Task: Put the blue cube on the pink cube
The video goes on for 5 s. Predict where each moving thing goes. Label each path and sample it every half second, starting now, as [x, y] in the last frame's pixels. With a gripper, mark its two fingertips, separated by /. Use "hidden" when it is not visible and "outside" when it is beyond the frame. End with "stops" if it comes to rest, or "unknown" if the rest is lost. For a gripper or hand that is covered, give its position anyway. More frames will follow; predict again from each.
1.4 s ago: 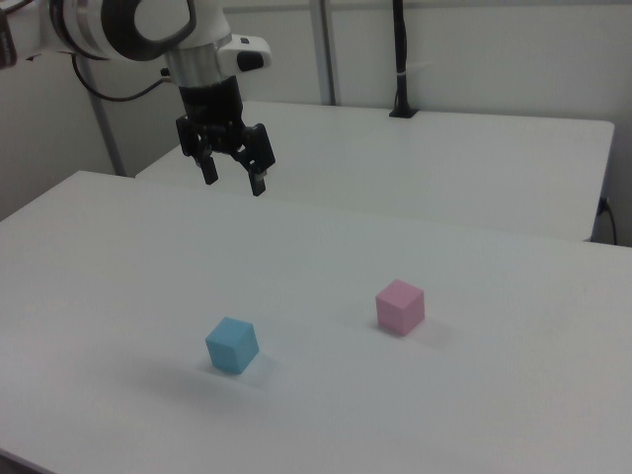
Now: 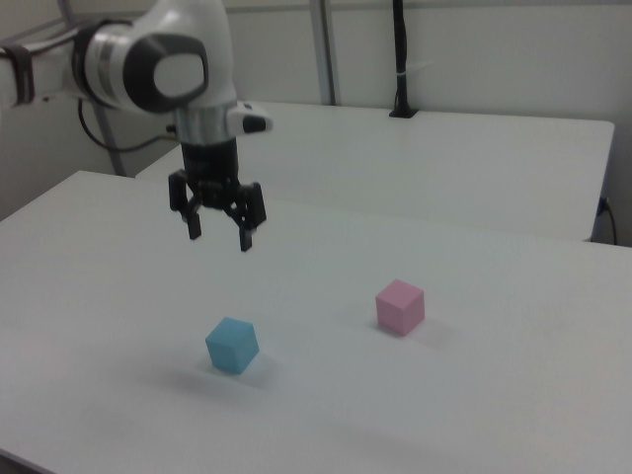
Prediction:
blue cube: [232, 346] [232, 346] [232, 346] [235, 344] [271, 308] [335, 253] [367, 262] [399, 270] [408, 277] stops
gripper: [246, 248]/[199, 238] [259, 304]/[213, 295] [257, 332]/[211, 325] [250, 345]/[220, 341] [266, 314]/[238, 311] [361, 253]/[333, 248] [417, 293]/[392, 286] [422, 280]/[396, 272] [416, 282]/[391, 274] [422, 284]/[381, 272] [424, 284]/[379, 271]

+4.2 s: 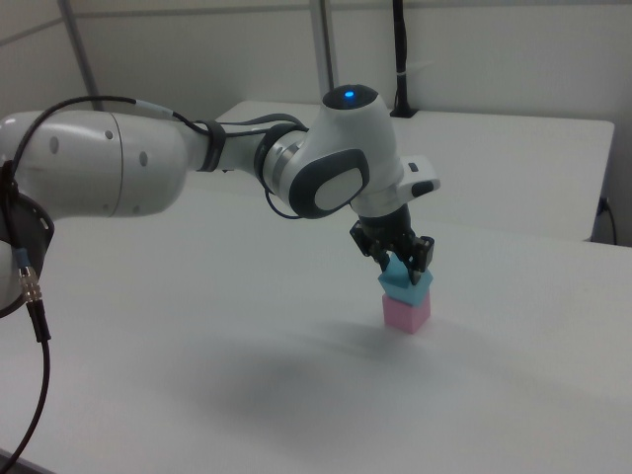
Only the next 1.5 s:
gripper: [416, 282]/[390, 275] [424, 284]/[379, 271] [424, 271]/[379, 259] [362, 211]/[314, 198]

